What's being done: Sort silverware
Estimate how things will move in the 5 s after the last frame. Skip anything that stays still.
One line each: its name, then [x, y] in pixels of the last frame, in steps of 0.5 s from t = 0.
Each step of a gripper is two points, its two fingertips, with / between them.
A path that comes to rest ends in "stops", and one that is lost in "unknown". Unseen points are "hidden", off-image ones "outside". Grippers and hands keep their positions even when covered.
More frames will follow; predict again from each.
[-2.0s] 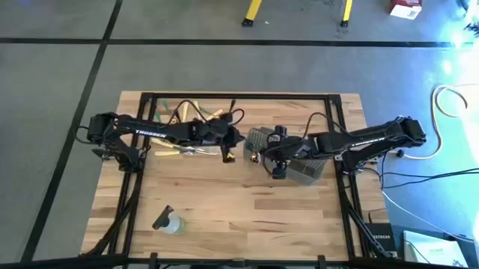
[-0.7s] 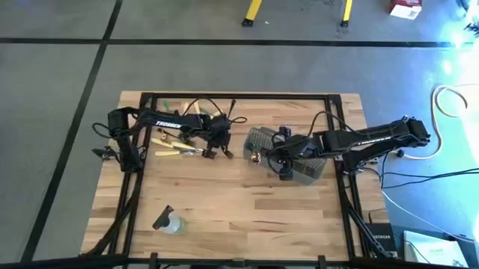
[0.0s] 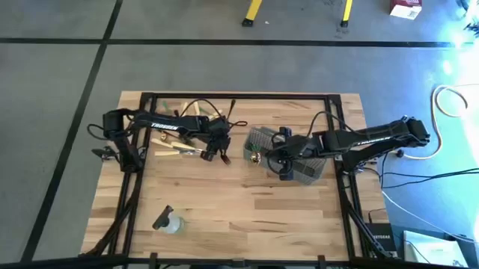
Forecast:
black fork: [218, 149] [217, 149] [220, 148] [225, 146] [231, 145] [237, 144] [237, 145] [237, 144] [240, 142] [246, 140] [256, 141]
left gripper: [224, 152]/[220, 153] [223, 153]/[219, 155] [226, 149]/[222, 152] [230, 147]/[226, 150] [235, 145]/[233, 147] [241, 143]/[240, 145] [240, 145]/[239, 147] [239, 143]/[238, 145] [244, 139]/[244, 142] [252, 137]/[251, 141] [261, 140]/[260, 144]
right gripper: [270, 152]/[271, 156] [270, 152]/[271, 156] [274, 143]/[277, 147] [271, 138]/[274, 142] [257, 136]/[259, 143] [243, 135]/[245, 143] [234, 138]/[235, 146] [233, 139]/[234, 143] [236, 137]/[237, 140] [241, 135]/[242, 138] [248, 138]/[249, 141]

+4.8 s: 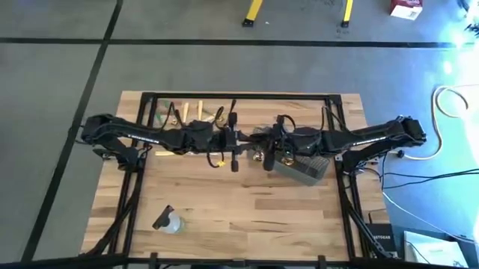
black fork: [252, 140] [262, 141] [263, 141] [266, 144] [268, 146] [271, 143] [284, 144] [296, 150] [292, 149] stops
left gripper: [257, 140]/[257, 144] [266, 140]/[266, 144] [267, 140]/[266, 144] [269, 144]/[268, 147] [269, 145]/[269, 148] [273, 143]/[272, 145] [286, 143]/[285, 146] [302, 150]/[301, 153] [302, 144]/[299, 149] [296, 127]/[290, 136] [265, 101]/[263, 110]
right gripper: [245, 137]/[246, 140] [253, 138]/[254, 141] [254, 137]/[254, 143] [261, 130]/[259, 140] [278, 124]/[277, 129] [287, 130]/[288, 134] [293, 146]/[294, 149] [304, 156]/[305, 159] [304, 160]/[304, 163] [303, 162]/[304, 165] [299, 168]/[300, 170]

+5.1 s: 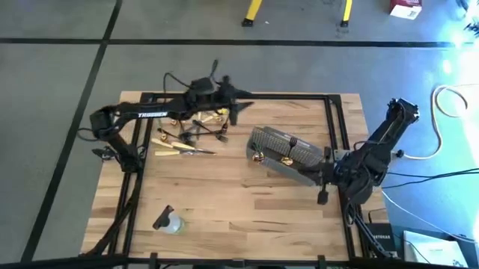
black fork: [210, 131] [210, 131] [210, 131] [210, 131] [212, 131] [213, 132] [215, 132] [220, 131] [224, 127] stops
left gripper: [253, 93]/[254, 102] [230, 120]/[228, 130] [223, 129]/[219, 137] [222, 131]/[217, 139] [222, 131]/[218, 139] [223, 132]/[219, 138] [224, 132]/[220, 138] [227, 132]/[224, 135] [228, 125]/[227, 129] stops
right gripper: [298, 170]/[299, 172] [291, 168]/[292, 170] [287, 175]/[287, 177] stops

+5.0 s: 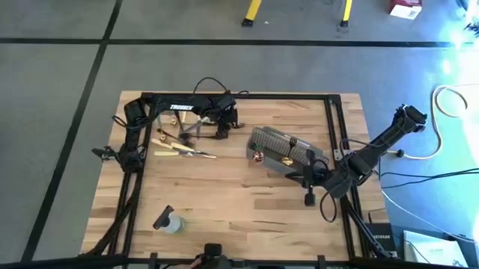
black fork: [225, 125] [225, 126] [225, 119] [244, 121] [280, 131] [300, 144] [299, 148] [298, 150] [299, 154] [304, 158] [306, 158]
left gripper: [228, 124]/[228, 128] [228, 124]/[227, 128] [231, 116]/[231, 120] [247, 118]/[247, 121] [282, 132]/[281, 135] [304, 139]/[303, 142] [302, 143]/[302, 146] [299, 145]/[300, 148] [293, 145]/[298, 148] [290, 142]/[296, 146] [288, 139]/[295, 144]
right gripper: [284, 175]/[285, 177] [284, 175]/[285, 177] [283, 173]/[284, 175] [290, 172]/[291, 175] [304, 173]/[304, 175] [308, 170]/[309, 173] [306, 173]/[307, 176] [305, 178]/[306, 181] [304, 180]/[305, 182] [304, 183]/[305, 184] [304, 185]/[305, 186]

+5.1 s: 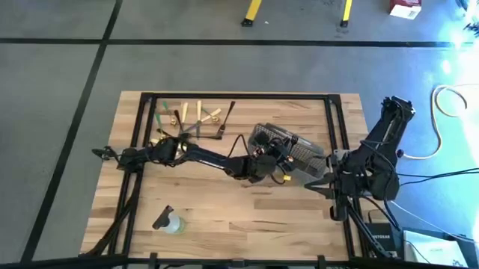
cream-handled knife: hidden hidden hidden hidden [194, 150] hidden [194, 150] [194, 150] [194, 151] [192, 155] [191, 160]
left gripper: [287, 139]/[295, 143] [287, 137]/[295, 143] [288, 141]/[296, 146] [290, 144]/[298, 149] [273, 136]/[280, 141] [235, 124]/[241, 126] [209, 121]/[215, 128] [203, 133]/[205, 142] [202, 135]/[203, 144] [204, 137]/[204, 144] [205, 139]/[206, 145]
right gripper: [304, 185]/[305, 187] [304, 186]/[305, 188] [303, 186]/[304, 189] [303, 187]/[304, 189] [304, 192]/[304, 195] stops

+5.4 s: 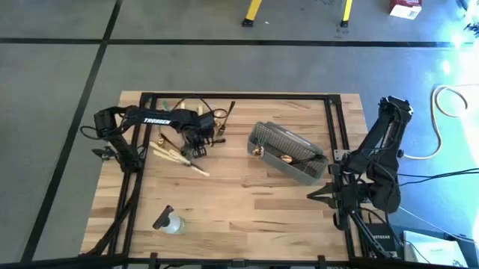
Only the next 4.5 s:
black fork: [205, 143] [215, 153] [221, 164] [226, 175] [231, 187] [231, 190] stops
left gripper: [206, 141]/[207, 145] [213, 151]/[214, 154] [219, 163]/[220, 165] [223, 175]/[225, 175] [228, 187]/[230, 186] [229, 190]/[231, 189] stops
right gripper: [306, 195]/[307, 198] [306, 195]/[307, 198] [292, 197]/[293, 201] [274, 200]/[275, 205] [256, 203]/[258, 209] [244, 197]/[246, 204] [234, 189]/[236, 196] [230, 188]/[232, 194] stops

